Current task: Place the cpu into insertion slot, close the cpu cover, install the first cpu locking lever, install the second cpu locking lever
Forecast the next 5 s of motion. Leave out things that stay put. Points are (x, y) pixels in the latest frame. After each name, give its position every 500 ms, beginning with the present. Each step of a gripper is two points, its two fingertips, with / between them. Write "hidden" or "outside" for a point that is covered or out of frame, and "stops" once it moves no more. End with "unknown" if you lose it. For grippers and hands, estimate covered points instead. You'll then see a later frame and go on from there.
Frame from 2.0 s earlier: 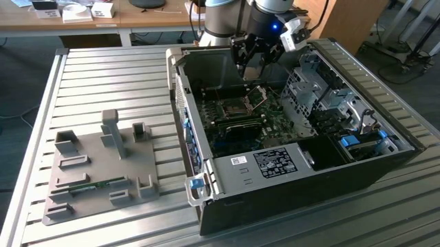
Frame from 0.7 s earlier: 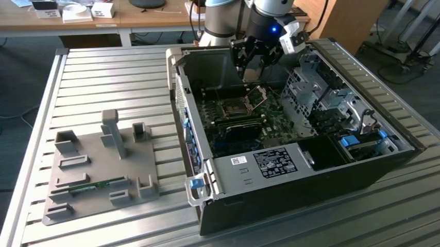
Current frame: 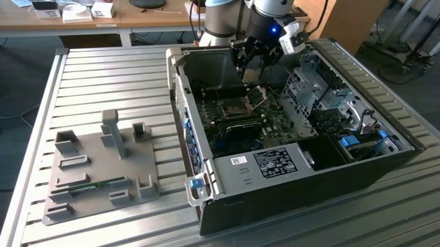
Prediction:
silver cpu chip: (251, 75) (250, 76) (250, 76) (250, 76) (249, 77) (249, 77) (248, 78) (247, 80) (246, 81) (245, 83) (244, 85)
gripper: (258, 76)/(242, 78) (258, 77)/(242, 78) (257, 77)/(242, 78) (257, 77)/(242, 78) (257, 77)/(242, 78) (256, 77)/(241, 79) (255, 78)/(239, 79) (253, 80)/(238, 81) (252, 82)/(237, 83) (252, 83)/(236, 85) (251, 85)/(236, 87)

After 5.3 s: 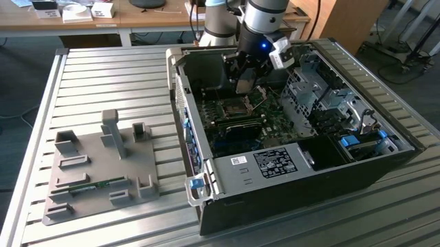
silver cpu chip: (244, 86) (244, 87) (243, 89) (243, 89) (243, 90) (242, 91) (242, 92) stops
gripper: (251, 86)/(236, 88) (251, 88)/(236, 89) (250, 88)/(236, 90) (250, 89)/(236, 91) (250, 89)/(235, 91) (250, 91)/(235, 93) (249, 92)/(234, 94) (248, 94)/(234, 96) stops

